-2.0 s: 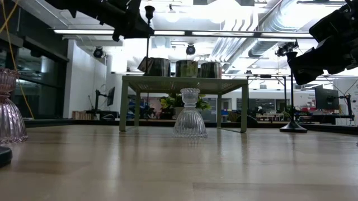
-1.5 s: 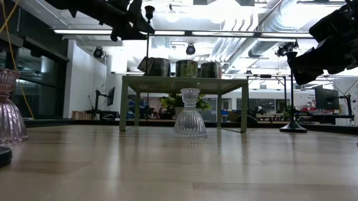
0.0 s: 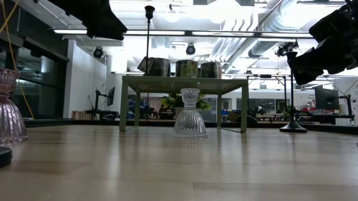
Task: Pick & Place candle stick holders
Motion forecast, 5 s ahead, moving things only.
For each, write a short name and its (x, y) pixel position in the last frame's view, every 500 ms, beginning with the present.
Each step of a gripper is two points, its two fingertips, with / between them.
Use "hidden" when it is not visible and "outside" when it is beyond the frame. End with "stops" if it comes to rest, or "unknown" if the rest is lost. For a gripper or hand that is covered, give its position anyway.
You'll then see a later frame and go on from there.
robot's left gripper: (123, 38)/(126, 30) (118, 40)/(118, 30) (117, 42)/(118, 31) (115, 43)/(116, 32) (114, 27)/(111, 15) (104, 19)/(97, 4) (101, 18)/(92, 4) stops
robot's right gripper: (290, 65)/(289, 65) (290, 65)/(289, 65) (290, 65)/(289, 65) (289, 65)/(289, 65) (289, 65)/(288, 65) (289, 64)/(288, 64) (275, 75)/(275, 75) (284, 100)/(284, 100) (293, 114)/(293, 115) (288, 109)/(295, 114) (298, 94)/(307, 96)

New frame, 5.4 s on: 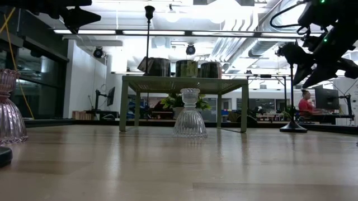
black metal candlestick holder: (293, 93) (293, 93) (291, 91) (281, 76) (262, 58) (240, 46) (222, 45) (217, 48) stops
robot's right gripper: (294, 85)/(302, 87) (285, 81)/(293, 83) (288, 83)/(290, 83) (279, 69)/(279, 69) (263, 30)/(263, 30) (235, 22)/(236, 22) (215, 37)/(215, 37) (211, 42)/(211, 42) (212, 42)/(212, 42) (211, 43)/(212, 44) (213, 39)/(219, 43)

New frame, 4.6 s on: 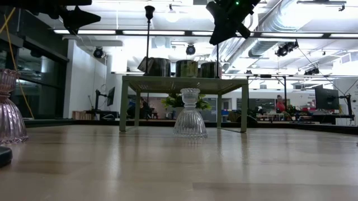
robot's left gripper: (101, 17)/(92, 2) (99, 15)/outside (97, 13)/outside (96, 14)/outside (88, 24)/(76, 2) (84, 25)/(66, 0) (80, 13)/outside (71, 15)/outside (56, 26)/outside (14, 24)/outside outside
robot's right gripper: (210, 43)/(212, 44) (216, 36)/(223, 39) (230, 26)/(236, 31) (243, 35)/(249, 39) (255, 36)/(260, 39) (272, 52)/(277, 57) (270, 40)/(270, 51) (273, 45)/(273, 57) stops

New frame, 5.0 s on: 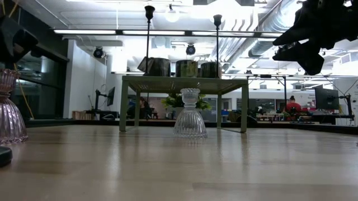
black metal candlestick holder: (4, 156) (4, 156) (4, 156) (4, 156) (18, 121) (88, 59) (164, 33) (178, 33) (184, 45) (183, 45) (189, 38)
robot's left gripper: outside outside outside outside outside outside outside (182, 15)/(183, 15) (185, 36)/(186, 36) (182, 33)/(183, 33) (191, 22)/(191, 22)

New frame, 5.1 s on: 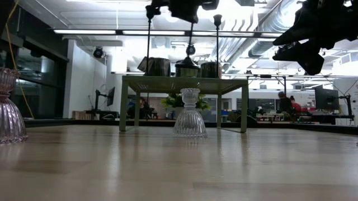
black metal candlestick holder: (190, 36) (191, 45) (190, 49) stops
robot's left gripper: (196, 21)/(196, 21) (194, 37)/(194, 37) (192, 41)/(193, 41) (191, 43)/(192, 43) (191, 45)/(192, 45) (186, 44)/(194, 44) (181, 40)/(195, 41) (177, 32)/(192, 33) (132, 41)/(139, 38) (73, 40)/(62, 24) (2, 67)/outside

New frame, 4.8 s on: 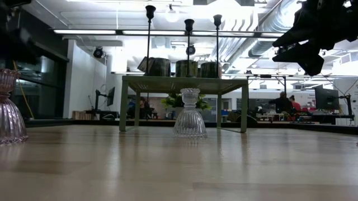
pink ribbed glass candle holder: (7, 107) (7, 107) (9, 107) (11, 107) (11, 107) (11, 107) (12, 107) (31, 100) (105, 58) (132, 52) (153, 54)
robot's left gripper: (30, 54)/(4, 33) outside outside (7, 93)/outside (21, 90)/outside (28, 92)/outside (23, 90)/(7, 84) (55, 86)/(48, 81) (120, 47)/(122, 42) (151, 37)/(156, 34) (154, 50)/(160, 48)

